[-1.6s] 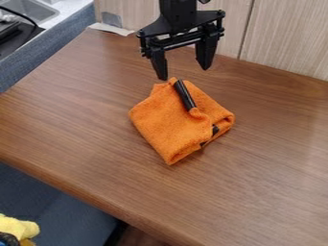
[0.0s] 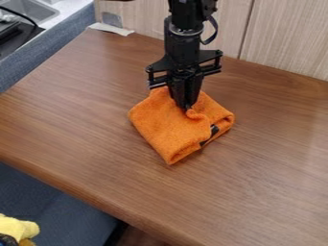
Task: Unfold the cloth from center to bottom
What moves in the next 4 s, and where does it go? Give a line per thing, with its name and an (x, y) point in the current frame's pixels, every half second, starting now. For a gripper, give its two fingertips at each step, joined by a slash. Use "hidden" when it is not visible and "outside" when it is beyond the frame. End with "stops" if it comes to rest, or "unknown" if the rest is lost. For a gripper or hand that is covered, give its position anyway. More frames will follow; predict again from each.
orange cloth: (179, 120) (178, 119) (175, 120) (168, 125) (162, 129) (156, 133) (153, 136) stops
black robot gripper: (182, 108)/(189, 106) (178, 99)/(184, 97) (162, 104)/(169, 103) (131, 132)/(138, 130) (113, 144)/(129, 140) (97, 154)/(126, 145) (90, 149)/(128, 138) (95, 124)/(139, 113) (98, 108)/(146, 98)

